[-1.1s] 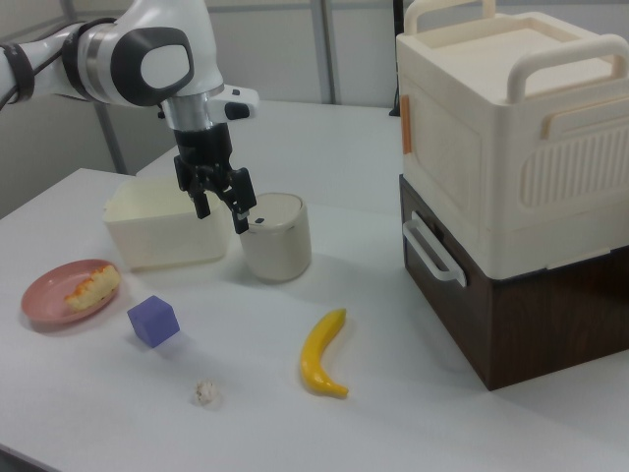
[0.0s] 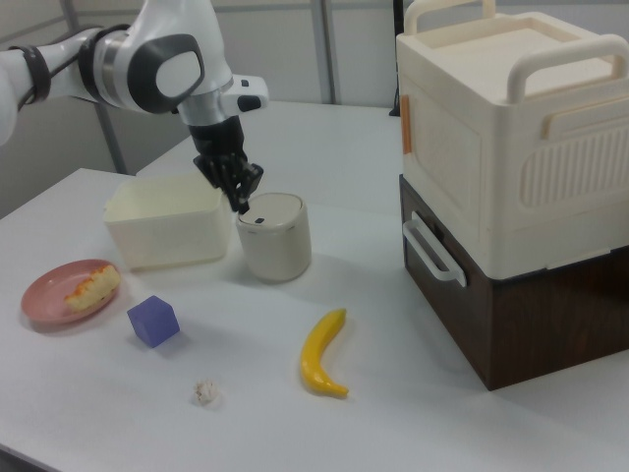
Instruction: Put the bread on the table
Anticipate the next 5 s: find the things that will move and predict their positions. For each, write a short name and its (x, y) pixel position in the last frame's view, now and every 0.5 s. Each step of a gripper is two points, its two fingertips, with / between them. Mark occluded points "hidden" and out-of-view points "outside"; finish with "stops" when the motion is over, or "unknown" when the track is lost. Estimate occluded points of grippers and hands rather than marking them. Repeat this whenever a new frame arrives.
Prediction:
small white trash bin lid: (272, 209) (272, 209) (273, 206) (274, 194) (275, 183) (275, 176) stops
gripper: (246, 213)/(240, 211) (265, 196)/(260, 195) (259, 210)/(254, 209) (235, 189)/(228, 188) (179, 217)/(160, 213) (175, 218)/(135, 211) (193, 205)/(171, 201) (215, 179)/(212, 178) (162, 214)/(133, 211) (104, 243)/(67, 238) (108, 274)/(74, 271)

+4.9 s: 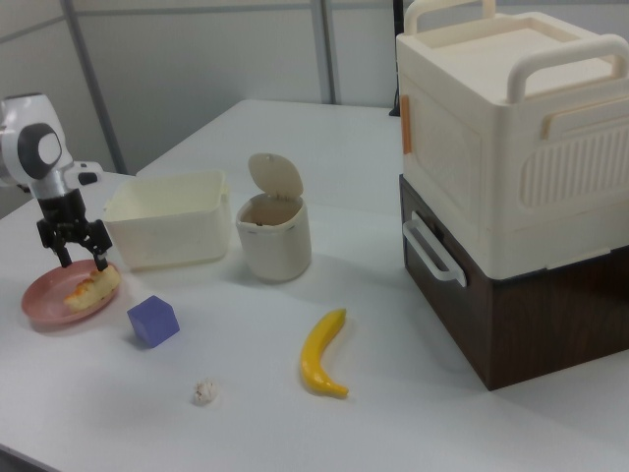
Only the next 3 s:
bread with orange topping: (93, 288) (89, 291) (110, 288) (153, 282) (196, 275) (210, 286) (221, 298)
gripper: (104, 270)/(70, 267) (115, 283)/(82, 284) (103, 288)/(95, 288) (142, 257)/(134, 257) (217, 274)/(200, 274) (228, 265)/(191, 264) (256, 222)/(219, 213)

